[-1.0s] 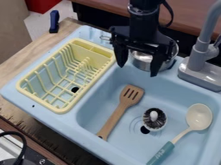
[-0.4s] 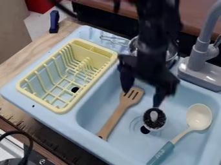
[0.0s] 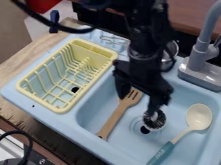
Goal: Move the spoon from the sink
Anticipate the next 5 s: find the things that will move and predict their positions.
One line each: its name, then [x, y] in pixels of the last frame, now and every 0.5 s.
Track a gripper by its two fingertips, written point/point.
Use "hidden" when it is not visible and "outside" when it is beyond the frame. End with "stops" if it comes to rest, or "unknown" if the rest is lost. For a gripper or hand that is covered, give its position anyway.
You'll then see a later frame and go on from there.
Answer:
cream spoon with teal handle: [181, 135] [181, 135] [181, 135] [181, 135] [181, 135] [180, 134] [181, 130] [177, 116] [167, 90] [132, 73] [103, 61]
black robot gripper: [122, 99]/[150, 115] [132, 122]/[158, 144] [135, 139]/[159, 163] [137, 145]/[161, 164] [144, 152]/[167, 164] [149, 152]/[161, 163] [149, 149]/[159, 160] [145, 137]/[156, 148] [136, 115]/[147, 124] [105, 103]/[117, 109] [83, 87]/[94, 91]

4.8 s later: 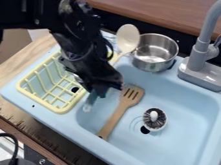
cream spoon with teal handle: [111, 65] [92, 54] [83, 51] [76, 52] [68, 58] [65, 63] [62, 68] stops
black robot gripper: [90, 92]/[102, 97] [71, 79]/[83, 83] [63, 74]/[74, 78] [56, 73]/[67, 77] [48, 78]/[60, 84] [43, 84]/[58, 90] [37, 89]/[55, 97] [39, 88]/[63, 98] [44, 86]/[72, 96] [70, 81]/[100, 93] [89, 80]/[120, 90]

